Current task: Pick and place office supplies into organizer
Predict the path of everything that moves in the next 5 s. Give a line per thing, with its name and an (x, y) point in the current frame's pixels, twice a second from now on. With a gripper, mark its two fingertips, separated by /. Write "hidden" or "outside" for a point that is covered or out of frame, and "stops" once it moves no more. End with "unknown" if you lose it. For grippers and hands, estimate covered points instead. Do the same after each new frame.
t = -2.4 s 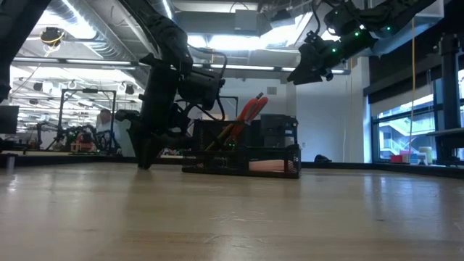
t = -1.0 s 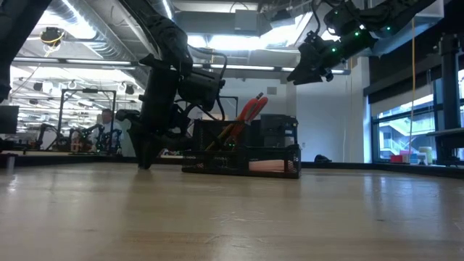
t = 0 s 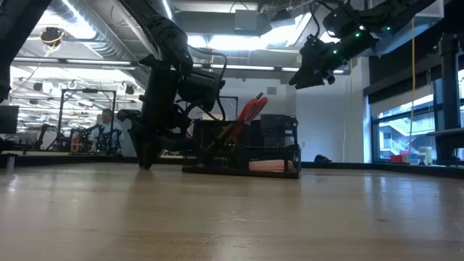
robot's left gripper: (142, 165)/(146, 167) (142, 164)/(146, 167) (141, 163)/(145, 166) (139, 142)/(147, 147) (140, 140)/(148, 143) (141, 141)/(145, 143) (139, 141)/(146, 143) (147, 140)/(142, 142) (146, 147)/(137, 146) (147, 155)/(138, 154) (148, 156)/(138, 155)

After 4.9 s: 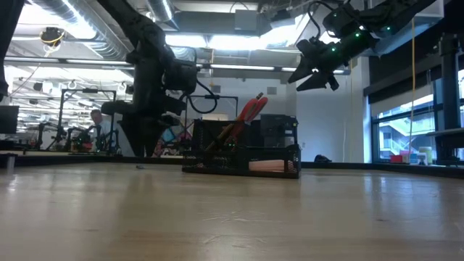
small blue clip: (140, 167) (140, 167) (140, 167) (139, 167) (144, 162) (169, 136) (183, 127) hidden hidden hidden hidden
robot's left gripper: (148, 155)/(138, 154) (144, 165)/(134, 165) (138, 173)/(127, 173) (134, 173)/(129, 173) (136, 167)/(132, 167) (167, 134)/(164, 134) (187, 123)/(185, 123) (205, 135)/(204, 136) (205, 148)/(205, 149) (202, 146)/(202, 148) (194, 74)/(196, 70)

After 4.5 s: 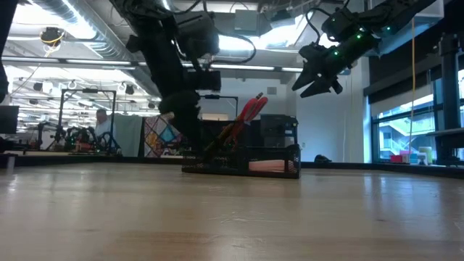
robot's left gripper: (202, 146)/(202, 148) (194, 74)/(196, 70) (176, 45)/(179, 39) (141, 53)/(144, 48) (119, 57)/(122, 52) (117, 85)/(122, 81) (115, 89)/(120, 86) stops
robot's right gripper: (292, 89)/(300, 96) (287, 82)/(293, 91) (295, 29)/(296, 40) (344, 20)/(343, 32) (356, 20)/(354, 32) (351, 45)/(349, 56) (348, 67)/(347, 77) stops

